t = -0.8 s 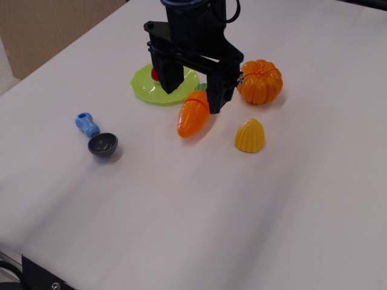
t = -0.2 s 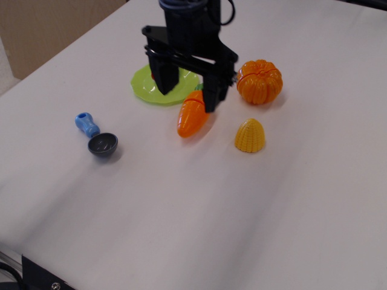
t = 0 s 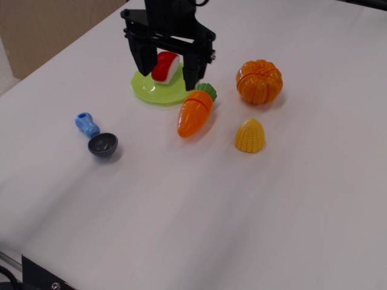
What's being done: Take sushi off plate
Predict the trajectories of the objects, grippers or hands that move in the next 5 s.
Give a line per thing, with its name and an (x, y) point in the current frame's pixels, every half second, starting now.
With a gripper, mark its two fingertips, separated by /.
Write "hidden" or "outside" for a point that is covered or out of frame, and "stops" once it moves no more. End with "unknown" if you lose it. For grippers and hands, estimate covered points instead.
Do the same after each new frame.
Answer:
red and white sushi: (165, 68) (165, 68) (165, 68) (165, 68) (165, 68) (161, 65) (147, 49) (144, 61) (153, 133) (147, 176) (124, 191)
black gripper: (146, 76)/(190, 90) (143, 59)/(185, 66) (146, 61)/(185, 66) (146, 67)/(184, 72) (146, 76)/(183, 81) (147, 73)/(175, 76) (133, 58)/(161, 61) (129, 70)/(160, 75) (138, 138)/(170, 150) (131, 179)/(163, 193) (109, 195)/(140, 208)

